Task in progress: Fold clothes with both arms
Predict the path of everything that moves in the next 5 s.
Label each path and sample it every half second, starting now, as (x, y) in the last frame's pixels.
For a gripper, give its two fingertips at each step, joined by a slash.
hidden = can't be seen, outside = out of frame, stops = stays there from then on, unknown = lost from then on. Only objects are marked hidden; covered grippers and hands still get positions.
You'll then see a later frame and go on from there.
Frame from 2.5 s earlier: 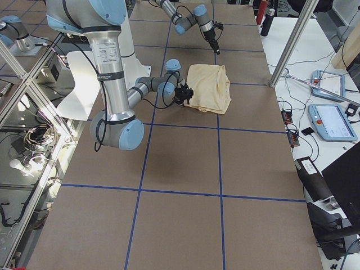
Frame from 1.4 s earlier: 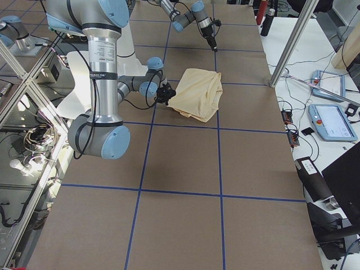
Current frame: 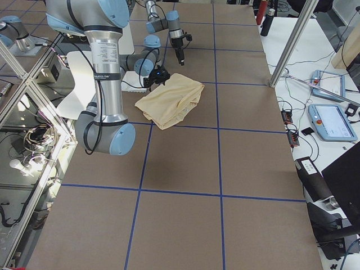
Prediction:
pale yellow shirt: (170, 100) (170, 100) (170, 100) (170, 100) (176, 97) (184, 92) (190, 89) (196, 85) stops
robot's left gripper: (179, 65)/(181, 67) (175, 70)/(176, 73) (175, 73)/(176, 75) (177, 74)/(177, 75) (187, 70)/(187, 70) (215, 68)/(215, 68) (229, 64)/(229, 66) (220, 54)/(221, 57) stops
robot's right gripper: (169, 84)/(157, 90) (189, 86)/(177, 93) (191, 87)/(179, 94) (191, 87)/(179, 94) (191, 87)/(179, 94) (193, 85)/(181, 92) (195, 79)/(183, 86) (185, 78)/(174, 84) (176, 81)/(165, 87) (175, 87)/(164, 92) (172, 89)/(163, 93)

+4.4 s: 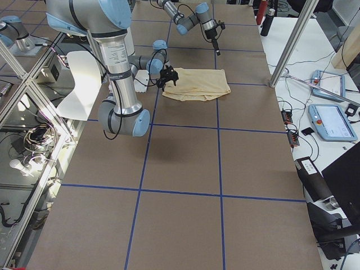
robot's right gripper: (175, 86)/(164, 91) (173, 89)/(163, 93) (171, 91)/(163, 94) (167, 92)/(167, 92) stops

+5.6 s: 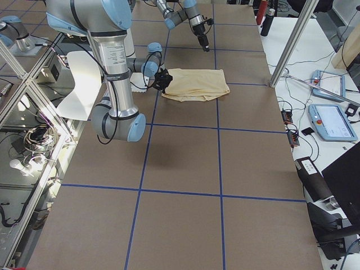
robot's left gripper: (202, 52)/(205, 53) (192, 54)/(195, 55) (192, 53)/(195, 55) (192, 53)/(194, 55) (192, 53)/(194, 55) (192, 53)/(194, 55) (192, 53)/(194, 55) (192, 53)/(194, 55) (192, 53)/(194, 54) (191, 53)/(194, 55) (179, 60)/(182, 61)
robot's right gripper: (164, 93)/(164, 94) (163, 94)/(162, 94) (167, 92)/(159, 96) (168, 90)/(159, 94) (170, 88)/(162, 92) (171, 90)/(163, 94) (169, 91)/(161, 95) (169, 93)/(162, 96) (167, 94)/(165, 94) stops

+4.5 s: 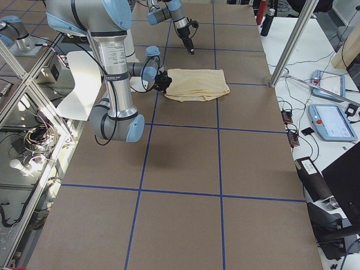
pale yellow shirt: (195, 85) (195, 85) (194, 86) (194, 86) (194, 86) (194, 86) (194, 85) (190, 84) (186, 82) (191, 83) (196, 84)
robot's left gripper: (191, 53)/(193, 55) (179, 60)/(182, 61) (171, 65)/(174, 67) (167, 68)/(170, 70) (167, 70)/(169, 71) (167, 70)/(169, 72) (168, 71)/(168, 71) (164, 63)/(164, 63) (166, 55)/(166, 55) (187, 54)/(187, 54) (205, 59)/(205, 59)
robot's right gripper: (166, 93)/(165, 93) (164, 93)/(164, 93) (163, 93)/(163, 93) (163, 93)/(163, 93) (163, 93)/(163, 94) (163, 93)/(163, 94) (163, 93)/(163, 94) (161, 90)/(161, 91) (159, 79)/(158, 79) (183, 78)/(182, 78) (205, 84)/(205, 84)

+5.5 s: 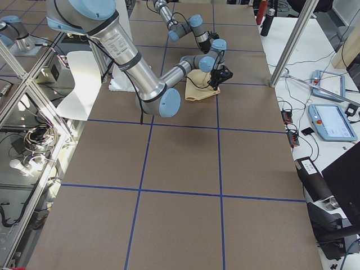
robot's left gripper: (213, 64)/(213, 64) (219, 57)/(222, 59) (219, 45)/(221, 49) (218, 30)/(216, 34) (215, 12)/(210, 17) (209, 4)/(203, 8) (206, 2)/(201, 6) outside/(201, 3) outside/(201, 1) outside outside
robot's right gripper: (215, 90)/(215, 90) (231, 89)/(227, 92) (241, 95)/(233, 103) (241, 111)/(236, 122) (236, 132)/(234, 146) (225, 153)/(226, 170) (216, 159)/(217, 178) (200, 160)/(201, 178) (196, 159)/(196, 177) (195, 159)/(195, 178) (198, 158)/(198, 176)

